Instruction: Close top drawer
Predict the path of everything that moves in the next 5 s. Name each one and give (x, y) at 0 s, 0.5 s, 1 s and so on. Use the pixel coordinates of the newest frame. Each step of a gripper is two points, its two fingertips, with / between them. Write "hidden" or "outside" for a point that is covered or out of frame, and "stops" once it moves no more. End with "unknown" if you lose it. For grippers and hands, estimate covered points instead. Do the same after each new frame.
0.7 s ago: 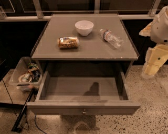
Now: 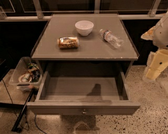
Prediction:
robot gripper with yellow fingers: (141, 37)/(146, 81) (139, 55)/(141, 79) (136, 73)/(135, 77) (134, 74)/(134, 78) (131, 78)/(132, 82) (121, 90)/(121, 94) (115, 101)/(115, 105) (114, 103)/(114, 106) (111, 107)/(111, 110) (107, 110)/(107, 113) (104, 110)/(104, 113)

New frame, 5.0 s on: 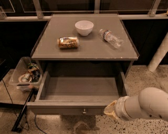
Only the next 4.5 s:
gray wooden drawer: (84, 89) (84, 89) (84, 89) (84, 89) (84, 88) (84, 80) (84, 76) (84, 74) (84, 73) (84, 72)
robot gripper with yellow fingers: (104, 110)/(104, 113) (104, 112)/(104, 115) (104, 112)/(103, 118) (104, 110)/(101, 120) (104, 109)/(100, 122) (102, 95)/(96, 122) (96, 90)/(91, 105) (94, 89)/(93, 92) (96, 86)/(95, 89) (97, 85)/(96, 88)

